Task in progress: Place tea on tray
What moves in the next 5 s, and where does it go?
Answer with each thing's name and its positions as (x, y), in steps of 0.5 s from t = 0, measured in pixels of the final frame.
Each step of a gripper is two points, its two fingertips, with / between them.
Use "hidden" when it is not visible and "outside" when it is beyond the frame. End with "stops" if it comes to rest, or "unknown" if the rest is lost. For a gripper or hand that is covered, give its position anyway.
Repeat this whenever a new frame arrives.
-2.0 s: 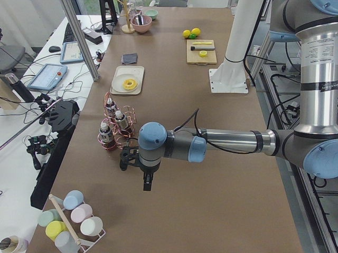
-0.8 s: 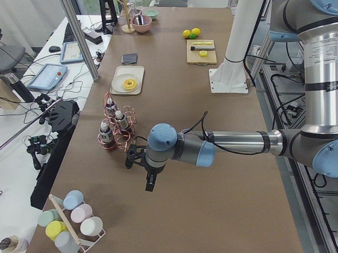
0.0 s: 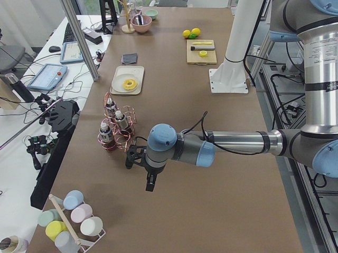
robot's left gripper: (149, 187)/(153, 167) (149, 187)/(153, 167) (149, 186)/(153, 167) (149, 185)/(153, 166) (148, 181)/(153, 163) (141, 148)/(150, 133) (135, 122)/(144, 108) (135, 108)/(142, 93) (129, 101)/(135, 89) (125, 108)/(131, 97) (120, 113)/(125, 102)

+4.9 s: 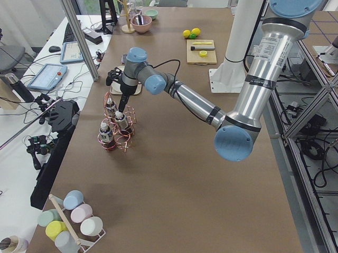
tea bottle with white cap: (123, 123) (123, 123) (123, 123) (123, 123) (122, 123) (122, 118) (123, 109) (136, 99) (150, 89) (159, 81) (163, 76)
robot's left gripper: (121, 112)/(126, 101) (119, 117)/(123, 106) (119, 118)/(123, 108) (117, 119)/(120, 111) (116, 117)/(118, 112) (114, 114)/(116, 110) (113, 100)/(115, 95) (114, 89)/(116, 85) (136, 77)/(137, 73) (160, 68)/(160, 64) (168, 60)/(167, 57)

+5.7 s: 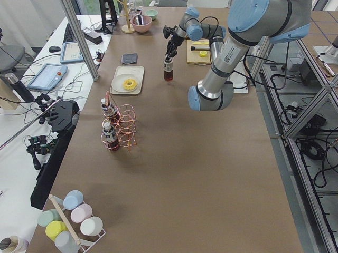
robot's left gripper: (167, 61)/(166, 58) (166, 62)/(165, 59) (167, 63)/(166, 57) (165, 60)/(165, 52) (154, 67)/(157, 59) (146, 83)/(150, 76) (139, 119)/(145, 110) (133, 146)/(142, 134) (133, 150)/(142, 137) (132, 153)/(141, 140) (131, 156)/(140, 143)
robot's right gripper: outside outside outside outside outside outside outside (160, 11)/(161, 8) (164, 28)/(165, 23) (168, 41)/(168, 34) (167, 51)/(168, 44)

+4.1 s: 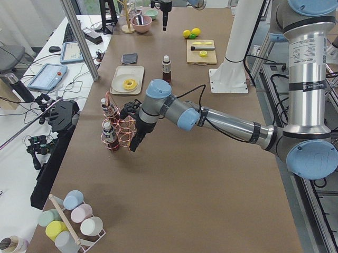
tea bottle with white cap: (166, 70) (166, 70) (166, 70) (166, 70) (166, 70) (166, 70) (163, 66) (159, 62) (152, 58) (139, 53) (132, 56)
robot's right gripper: (165, 31)/(166, 25) (168, 44)/(168, 38) (167, 52)/(167, 46) (163, 58)/(164, 51) (165, 60)/(165, 54) (167, 62)/(167, 56) (166, 61)/(166, 58) (163, 57)/(164, 54) (153, 47)/(153, 44) (136, 43)/(136, 40) (127, 46)/(128, 44)

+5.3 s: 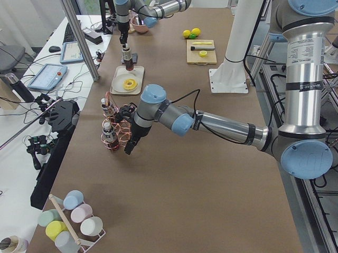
robot's left gripper: (128, 153)/(137, 140) (127, 153)/(136, 140) (127, 153)/(136, 140) (126, 153)/(135, 140) (126, 153)/(135, 140) (128, 155)/(137, 142) (131, 157)/(140, 144) (131, 158)/(140, 144) (132, 165)/(140, 151) (144, 173)/(150, 156) (149, 181)/(155, 162)
robot's right gripper: (126, 48)/(127, 46) (126, 51)/(127, 49) (126, 53)/(127, 50) (125, 51)/(127, 44) (134, 37)/(137, 31) (152, 29)/(154, 22) (159, 21)/(158, 12) (161, 9)/(159, 2) (168, 4)/outside (172, 2)/outside (173, 2)/outside

